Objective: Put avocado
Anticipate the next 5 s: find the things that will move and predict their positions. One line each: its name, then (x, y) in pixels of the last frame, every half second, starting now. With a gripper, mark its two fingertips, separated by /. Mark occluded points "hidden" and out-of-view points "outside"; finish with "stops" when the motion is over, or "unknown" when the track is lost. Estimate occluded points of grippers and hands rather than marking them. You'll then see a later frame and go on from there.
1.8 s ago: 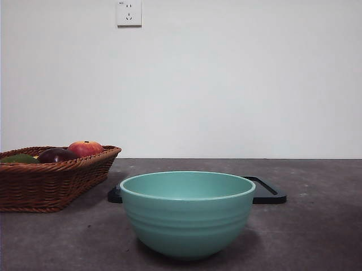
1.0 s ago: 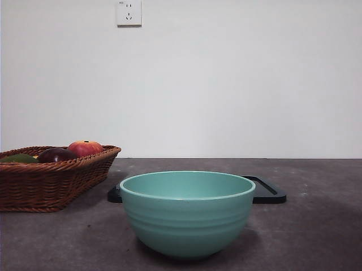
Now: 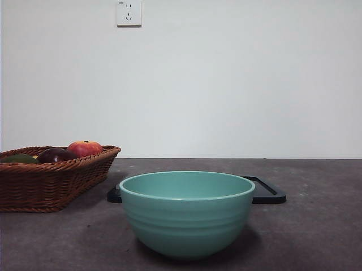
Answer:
green avocado: (19, 172) (19, 172) (19, 172) (19, 172) (19, 172) (19, 172) (19, 172) (21, 158) (39, 127) (113, 87) (178, 130)
left gripper: outside outside outside (0, 59)/(24, 24) (0, 100)/(26, 75) (0, 163)/(40, 150) (0, 181)/(44, 171) (5, 168)/(42, 161) (23, 140)/(57, 131) (96, 110)/(134, 87) (157, 151)/(202, 137)

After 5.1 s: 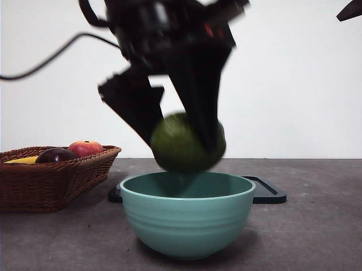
green avocado: (188, 143) (188, 195) (188, 207) (188, 207) (188, 207) (188, 207) (188, 207) (188, 207) (188, 206) (185, 176) (185, 162)
teal bowl: (187, 214) (187, 214) (187, 214) (187, 214) (187, 214) (187, 214) (187, 214) (187, 214) (189, 215) (186, 181) (186, 165)
left gripper: (165, 163)/(213, 151) (160, 207)/(209, 207) (154, 214)/(217, 212) (140, 111)/(212, 74) outside outside outside outside outside outside outside
right gripper: (338, 19)/(361, 59) (338, 19)/(361, 59) (338, 19)/(361, 59) (338, 19)/(361, 59) (338, 19)/(361, 59) (322, 22)/(350, 63) (236, 35)/(285, 80) (223, 174)/(290, 186) (231, 211)/(250, 208) (222, 178)/(227, 177) (214, 160)/(221, 163)

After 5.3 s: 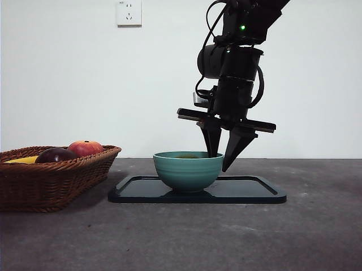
right gripper: (213, 167)/(224, 171) (249, 68)/(302, 62) outside outside outside outside outside outside outside outside outside

